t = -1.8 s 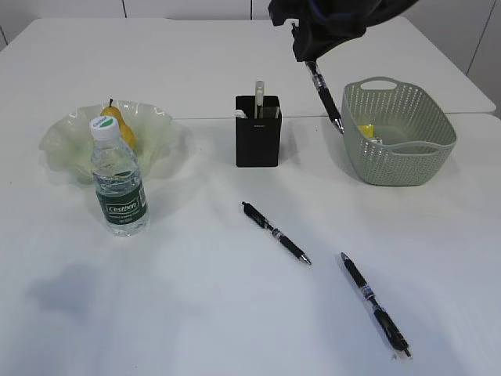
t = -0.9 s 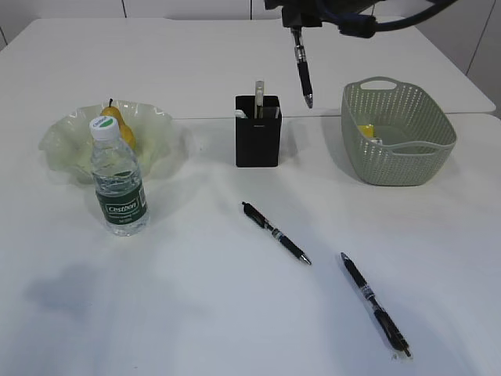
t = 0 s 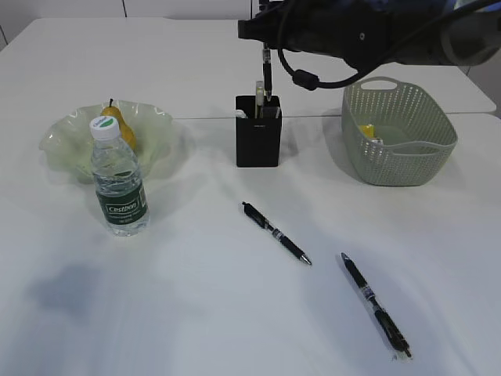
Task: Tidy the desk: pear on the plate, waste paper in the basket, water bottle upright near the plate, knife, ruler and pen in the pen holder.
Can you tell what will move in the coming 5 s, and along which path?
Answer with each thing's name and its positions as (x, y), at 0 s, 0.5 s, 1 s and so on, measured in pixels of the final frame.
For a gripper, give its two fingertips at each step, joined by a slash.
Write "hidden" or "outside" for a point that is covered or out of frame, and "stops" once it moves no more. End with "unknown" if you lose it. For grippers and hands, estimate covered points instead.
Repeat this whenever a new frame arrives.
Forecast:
black pen: (267, 52) (268, 53) (266, 75) (258, 114) (254, 131) stops
robot's right gripper: (271, 25)/(279, 24) (273, 32)/(280, 32) (270, 55)/(277, 54) (265, 62)/(282, 61) (275, 66)/(293, 63) (312, 87)/(332, 81) (293, 137)/(312, 130) (281, 172)/(300, 166) (252, 190)/(270, 182) (258, 209)/(275, 200) (261, 219)/(277, 211)

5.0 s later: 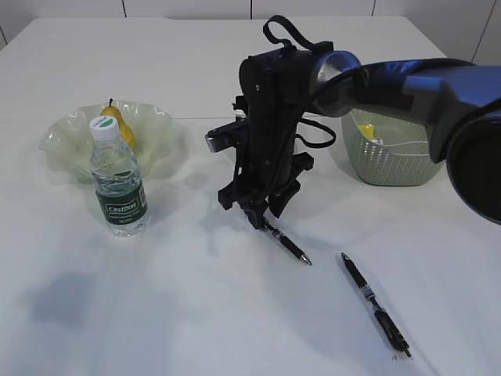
black pen: (276, 233) (276, 233) (276, 233) (271, 236) (271, 228) (304, 180) (357, 203) (345, 164) (321, 110) (302, 83) (286, 74)
robot's right gripper: (261, 219)/(277, 210) (258, 220)/(274, 212) (258, 221)/(274, 212) (261, 219)/(267, 216) (261, 214)/(266, 212) (291, 147)/(297, 145) (336, 182)/(341, 180) (354, 200)/(360, 198) (315, 101)/(321, 100) (299, 56)/(304, 55) (281, 24)/(286, 23)

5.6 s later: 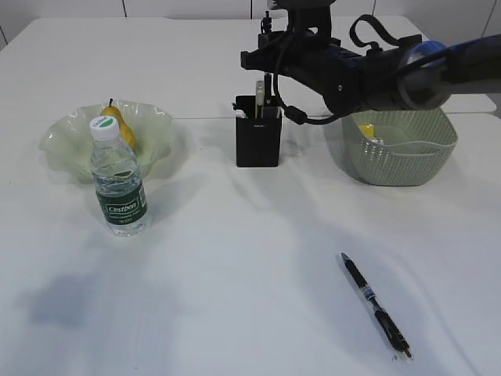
black pen: (268, 64) (269, 76) (255, 128) stops
robot's right gripper: (271, 44)/(276, 43) (266, 50)/(277, 49) (262, 57)/(282, 54) (282, 57)/(303, 52) (339, 106)/(361, 97) (387, 143)/(411, 131) (423, 250)/(445, 234) (407, 302)/(430, 288) (390, 316)/(413, 301) (387, 331)/(409, 316) (381, 336)/(403, 322)

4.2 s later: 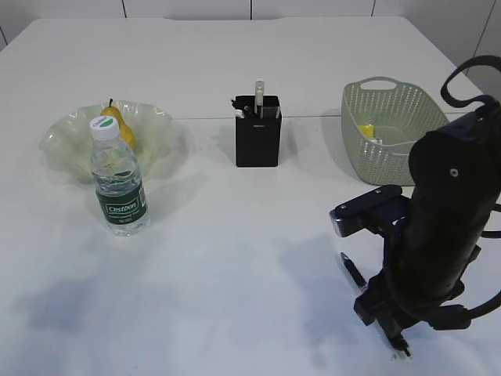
black pen: (376, 305) (376, 305) (376, 305) (376, 302) (375, 298) (376, 290) (374, 262) (329, 207) (325, 196) (323, 192) (327, 190)
robot's left gripper: outside outside outside outside outside outside outside outside outside outside (14, 147)/(45, 168)
robot's right gripper: (391, 326)/(413, 311) (385, 337)/(407, 323) (381, 339)/(402, 325) (384, 337)/(395, 329) (386, 335)/(393, 331) (394, 318)/(400, 313) (401, 298)/(407, 291) (357, 237)/(363, 231) (354, 227)/(360, 221) (354, 225)/(359, 218) (357, 223)/(362, 216)

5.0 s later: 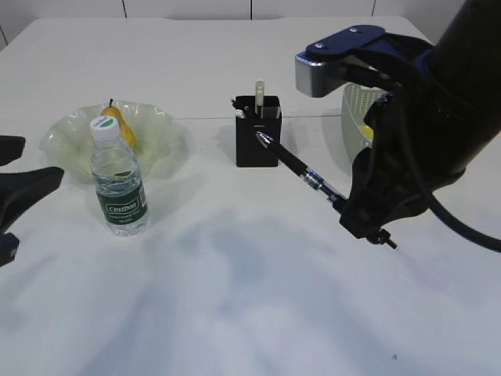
black pen: (327, 190) (317, 195) (308, 201) (300, 214) (290, 201) (281, 202) (277, 205) (275, 208) (273, 211) (270, 214) (270, 202)
robot's left gripper: (19, 148)/(49, 171) (88, 115)/(108, 160) (146, 146)/(158, 190) (182, 101)/(192, 145) (222, 139)/(222, 183) (235, 140)/(233, 183) (239, 140)/(238, 177) (246, 155)/(243, 184) (242, 166)/(240, 181) (236, 180)/(235, 185) (236, 176)/(235, 181)
robot's right gripper: (357, 223)/(362, 216) (357, 222)/(362, 216) (338, 232)/(344, 226) (328, 244)/(334, 238) (317, 229)/(323, 224) (305, 232)/(311, 227) (304, 232)/(311, 227) (300, 234)/(307, 229) (300, 233)/(306, 229) (298, 231)/(305, 226) (290, 237)/(313, 221)

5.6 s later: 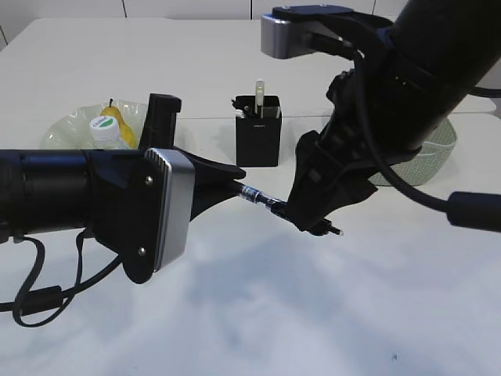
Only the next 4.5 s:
black pen: (268, 201) (265, 197) (257, 151) (232, 105) (207, 60) (200, 49) (200, 49) (202, 50) stops
robot's left gripper: (235, 176)/(234, 181) (232, 178)/(231, 183) (225, 160)/(226, 165) (204, 133)/(207, 136) (202, 99)/(206, 101) (197, 97)/(201, 99) (199, 98)/(203, 100) (203, 101)/(207, 103) stops
robot's right gripper: (303, 215)/(331, 191) (334, 196)/(362, 170) (354, 186)/(383, 160) (360, 180)/(390, 154) (360, 180)/(391, 154) (328, 147)/(362, 126) (353, 145)/(393, 127) (332, 70)/(374, 55) (277, 56)/(320, 41) (258, 26)/(303, 24)

